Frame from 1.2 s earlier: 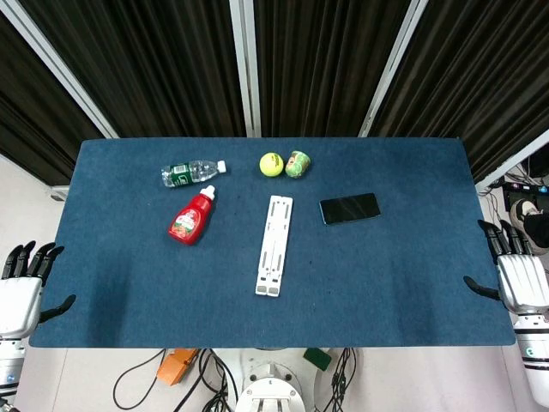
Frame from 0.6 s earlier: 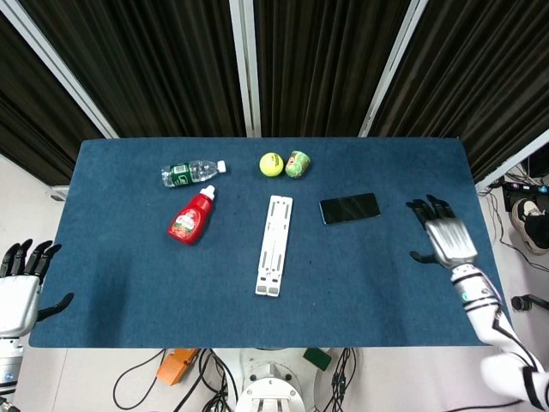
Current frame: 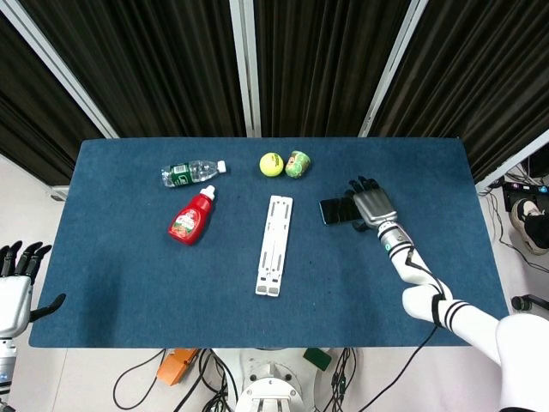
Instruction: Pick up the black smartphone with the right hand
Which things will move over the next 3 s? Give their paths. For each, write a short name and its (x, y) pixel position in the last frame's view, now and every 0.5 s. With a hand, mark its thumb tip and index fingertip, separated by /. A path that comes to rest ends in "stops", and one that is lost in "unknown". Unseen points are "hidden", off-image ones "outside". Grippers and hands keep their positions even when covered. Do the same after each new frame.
right hand: (353, 224)/(347, 192) (349, 223)/(342, 193) (350, 220)/(341, 193) (353, 219)/(344, 198) (353, 224)/(341, 203) (352, 233)/(333, 204) (363, 222)/(344, 184)

